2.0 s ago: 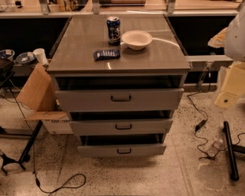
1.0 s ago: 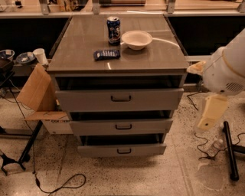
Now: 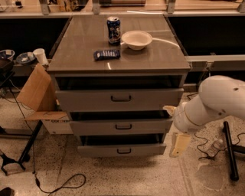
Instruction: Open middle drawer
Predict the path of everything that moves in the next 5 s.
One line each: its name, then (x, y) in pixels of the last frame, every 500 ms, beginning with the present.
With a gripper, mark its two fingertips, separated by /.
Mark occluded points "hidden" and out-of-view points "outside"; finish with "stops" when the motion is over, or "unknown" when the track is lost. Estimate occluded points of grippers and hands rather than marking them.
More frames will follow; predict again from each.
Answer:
robot gripper: (163, 108)/(173, 156) (156, 110)/(163, 155) (150, 113)/(160, 158) (138, 125)/(151, 169) (127, 133)/(142, 176) (116, 139)/(132, 181) (109, 138)/(124, 179) (117, 130)/(127, 169) (124, 121)/(129, 159) (135, 119)/(138, 155) (144, 119)/(145, 154)

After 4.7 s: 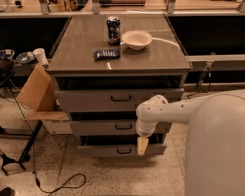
robot gripper: (138, 119)/(140, 155) (148, 119)/(148, 154) (154, 119)/(152, 152) (158, 118)/(154, 150) (162, 117)/(157, 148) (164, 117)/(158, 147) (166, 118)/(159, 146) (168, 118)/(159, 144) (170, 118)/(159, 142) (170, 118)/(158, 139) (169, 117)/(156, 137)

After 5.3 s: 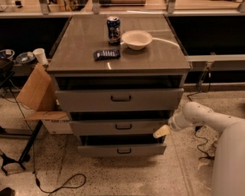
robot gripper: (168, 117)/(154, 137) (167, 117)/(153, 137) (167, 117)/(153, 137) (167, 117)/(153, 138) (167, 117)/(154, 138) (167, 118)/(155, 139) (168, 119)/(157, 142) (170, 122)/(161, 146) (176, 127)/(167, 152) (182, 130)/(171, 154) (182, 130)/(170, 153)

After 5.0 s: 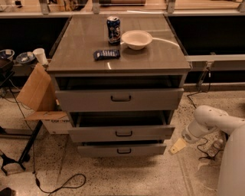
grey drawer with black handle: (121, 127) (121, 127) (121, 127) (121, 127) (121, 127) (121, 127) (121, 127) (121, 128) (121, 130) (122, 132) (122, 134)
robot gripper: (182, 130)/(170, 153) (177, 127)/(165, 150) (173, 125)/(161, 147) (171, 123)/(158, 144) (170, 122)/(157, 142) (170, 123)/(157, 145) (171, 124)/(160, 149) (171, 125)/(161, 150) (172, 127)/(163, 152) (182, 137)/(173, 164) (192, 146)/(183, 175)

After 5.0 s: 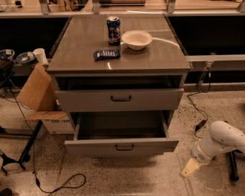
robot gripper: (192, 146)/(183, 175) (197, 151)/(186, 180) (193, 149)/(181, 176) (187, 144)/(176, 172) (183, 140)/(170, 169) (179, 135)/(165, 165) (173, 131)/(161, 161) (168, 131)/(160, 161) (168, 133)/(161, 166) (171, 139)/(165, 169) (173, 141)/(167, 171)

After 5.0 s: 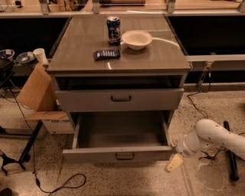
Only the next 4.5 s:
robot gripper: (173, 141)/(167, 171) (184, 152)/(181, 185) (191, 162)/(194, 194) (194, 160)/(194, 194) (191, 153)/(185, 188) (181, 148)/(175, 182) (172, 144)/(166, 180) (168, 147)/(168, 181) (168, 148)/(170, 183) (172, 150)/(172, 184)

